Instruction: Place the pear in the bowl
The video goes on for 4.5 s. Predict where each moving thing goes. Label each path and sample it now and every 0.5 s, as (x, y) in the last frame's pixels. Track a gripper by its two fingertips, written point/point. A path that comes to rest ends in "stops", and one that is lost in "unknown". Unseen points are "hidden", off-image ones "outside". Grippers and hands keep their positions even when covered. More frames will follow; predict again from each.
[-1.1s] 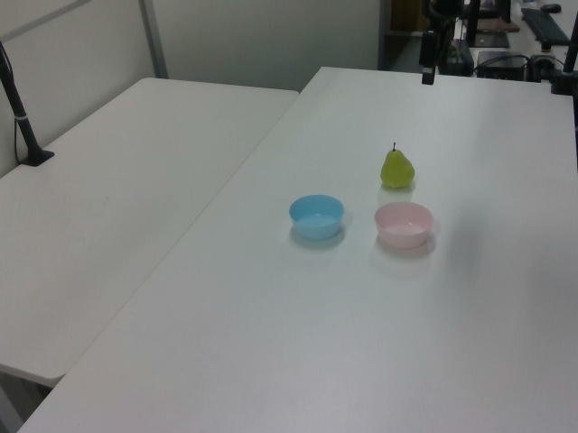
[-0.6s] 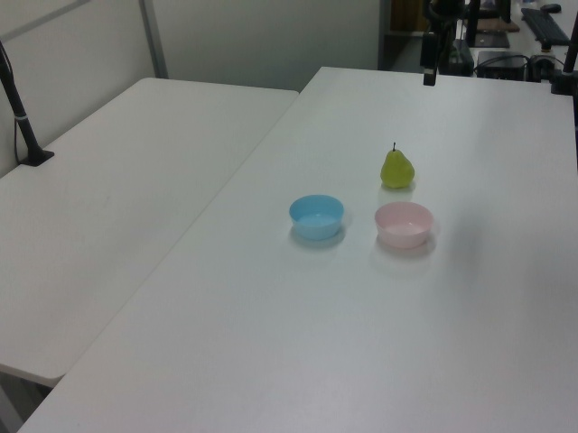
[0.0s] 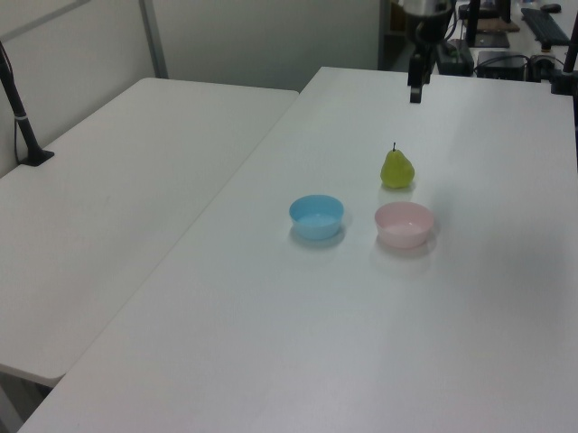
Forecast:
green pear: (397, 170) (397, 170) (397, 170) (398, 161) (406, 128) (409, 157) (403, 202) (398, 217) stops
gripper: (424, 85)/(416, 103) (403, 133)/(397, 153) (397, 161)/(392, 181) (397, 162)/(394, 176) (408, 117)/(404, 131) (411, 152)/(407, 169) (401, 199)/(398, 218) (397, 207)/(395, 227) (401, 186)/(396, 213) (422, 105)/(410, 127)

